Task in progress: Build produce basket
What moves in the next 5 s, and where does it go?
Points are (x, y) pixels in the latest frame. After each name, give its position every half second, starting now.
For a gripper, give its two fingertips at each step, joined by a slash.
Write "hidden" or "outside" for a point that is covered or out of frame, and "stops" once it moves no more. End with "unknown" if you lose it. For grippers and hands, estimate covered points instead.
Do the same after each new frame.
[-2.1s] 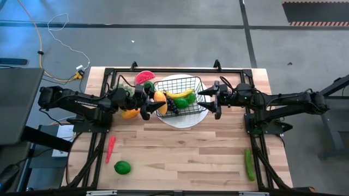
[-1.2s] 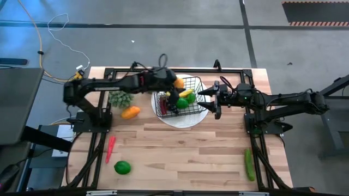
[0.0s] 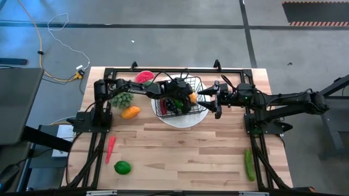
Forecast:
pale orange papaya: (189, 99) (189, 101) (189, 102) (192, 107) stops
robot's left gripper: (195, 97)/(196, 105) (194, 99)/(195, 106) (193, 98)/(195, 107) (194, 96)/(197, 106) (187, 70)/(191, 82) (167, 81)/(170, 93) (155, 90)/(157, 102) (156, 91)/(157, 103) (158, 102)/(156, 116) (134, 145)/(129, 159) (124, 159)/(120, 174)

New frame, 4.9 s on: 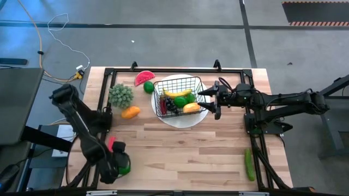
green lime: (122, 168) hidden hidden hidden hidden hidden (150, 102) (152, 104) (154, 103) (158, 102) (163, 103)
robot's left gripper: (124, 159)/(119, 173) (123, 160)/(119, 173) (125, 157)/(122, 170) (126, 158)/(124, 168) (139, 144)/(136, 155) (157, 93)/(159, 103) (159, 102)/(159, 111) (160, 102)/(160, 111) (160, 102)/(160, 111) (172, 90)/(175, 100) (170, 97)/(175, 105)

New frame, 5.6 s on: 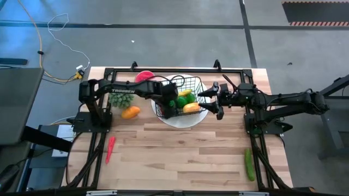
robot's left gripper: (168, 102)/(172, 111) (168, 103)/(171, 112) (166, 101)/(170, 111) (166, 101)/(170, 112) (171, 98)/(175, 110) (181, 93)/(182, 107) (165, 99)/(165, 112) (164, 98)/(166, 111) (165, 95)/(166, 109) stops
robot's right gripper: (198, 104)/(197, 96) (198, 104)/(197, 96) (198, 103)/(198, 95) (198, 103)/(198, 95) (198, 103)/(198, 95) (198, 103)/(198, 95) (198, 103)/(198, 95) (198, 102)/(198, 93) (198, 102)/(198, 93) (213, 128)/(217, 125) (240, 151)/(247, 147)

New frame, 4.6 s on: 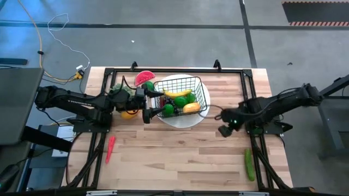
green cucumber: (249, 165) (249, 165) (249, 166) (248, 166) (248, 167) (241, 169) (208, 136) (194, 110) (194, 105) (192, 96) (187, 91)
robot's left gripper: (164, 95)/(166, 108) (164, 93)/(166, 106) (164, 93)/(166, 106) (164, 93)/(166, 106) (164, 92)/(166, 105) (164, 92)/(166, 105) (165, 96)/(166, 108) (163, 92)/(162, 104) (163, 91)/(163, 103) (162, 88)/(161, 100) (162, 87)/(162, 99)
robot's right gripper: (222, 135)/(228, 132) (243, 154)/(251, 150) (244, 159)/(252, 155) (238, 161)/(245, 157) (240, 160)/(243, 158) (240, 166)/(242, 163) (198, 134)/(198, 132) (191, 105)/(191, 102) (193, 103)/(193, 100) (186, 94)/(187, 90) (176, 91)/(177, 87)

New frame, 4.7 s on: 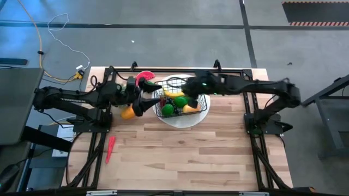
green cucumber: (191, 93) (186, 91) (183, 90) stops
robot's left gripper: (162, 87)/(161, 99) (162, 87)/(162, 99) (162, 86)/(162, 98) (162, 88)/(163, 100) (162, 88)/(163, 102) (162, 89)/(163, 103) (162, 89)/(163, 103) (162, 89)/(163, 103) (143, 98)/(149, 109) (130, 107)/(138, 117) (129, 109)/(136, 119)
robot's right gripper: (183, 91)/(184, 88) (177, 93)/(178, 88) (178, 94)/(179, 88) (190, 101)/(191, 94) (199, 100)/(200, 94) stops

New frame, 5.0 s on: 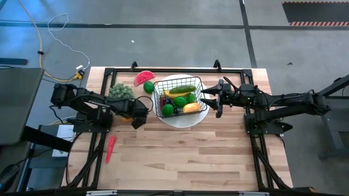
orange mango: (130, 115) (129, 116) (139, 113) (151, 103) (160, 99) (167, 101) (170, 101) (170, 98) stops
robot's left gripper: (129, 109)/(136, 119) (129, 111)/(135, 120) (138, 113)/(141, 120) (151, 92)/(153, 101) (171, 98)/(171, 108) (173, 96)/(173, 106) (172, 92)/(174, 100) (165, 82)/(170, 89) (168, 89)/(171, 96) stops

